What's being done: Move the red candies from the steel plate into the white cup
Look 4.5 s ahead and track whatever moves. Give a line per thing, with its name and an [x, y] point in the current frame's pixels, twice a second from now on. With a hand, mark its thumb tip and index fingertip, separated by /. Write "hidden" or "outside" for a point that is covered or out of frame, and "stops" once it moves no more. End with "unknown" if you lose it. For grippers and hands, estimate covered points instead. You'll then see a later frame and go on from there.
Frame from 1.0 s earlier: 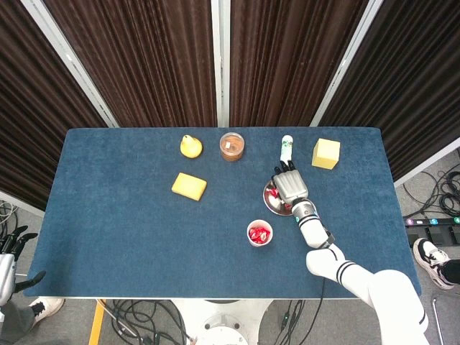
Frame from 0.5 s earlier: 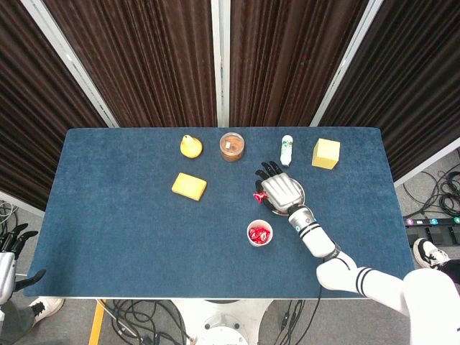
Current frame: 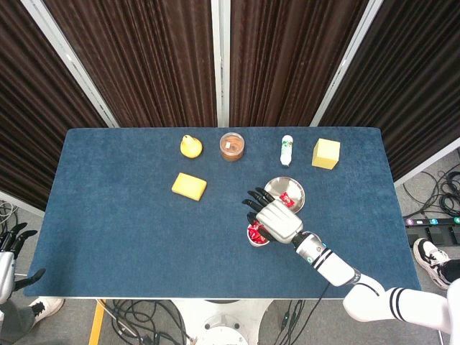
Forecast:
red wrapped candy: [287, 200] hidden hidden [286, 200] [282, 202] [282, 202] [279, 201] [267, 205] [259, 224] [259, 227]
right robot hand: [259, 229]/[251, 222] [267, 224]/[254, 210] [288, 211]/[278, 196] [298, 207]/[291, 192] [289, 206]/[282, 195] [286, 206]/[280, 196] [282, 205]/[279, 196] [269, 209]/[264, 200] [262, 228]/[254, 218] [263, 232]/[252, 218]

